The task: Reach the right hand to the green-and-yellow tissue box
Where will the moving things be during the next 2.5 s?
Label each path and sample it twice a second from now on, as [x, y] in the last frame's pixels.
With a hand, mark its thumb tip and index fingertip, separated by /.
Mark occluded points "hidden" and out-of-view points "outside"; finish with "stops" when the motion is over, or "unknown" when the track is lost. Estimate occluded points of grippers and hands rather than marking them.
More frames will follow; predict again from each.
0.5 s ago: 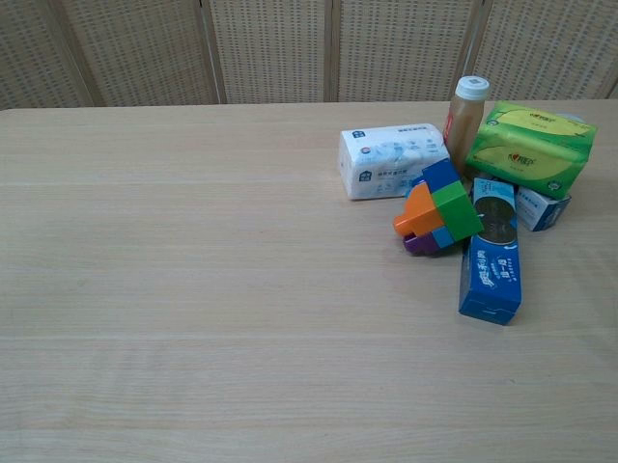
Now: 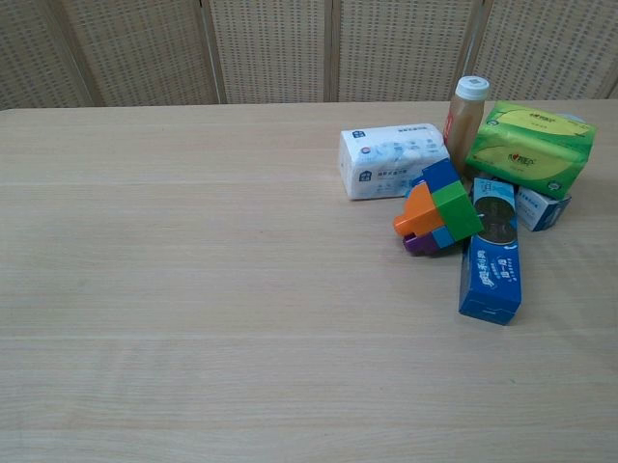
green-and-yellow tissue pack: [532, 149] [532, 149] [532, 149] [532, 148] [537, 122] [555, 31]
five-fingered robot hand: outside [537, 147]/[544, 64] [514, 149]/[525, 81] [512, 163]/[523, 103] [521, 140]/[534, 79] [545, 45]/[560, 0]

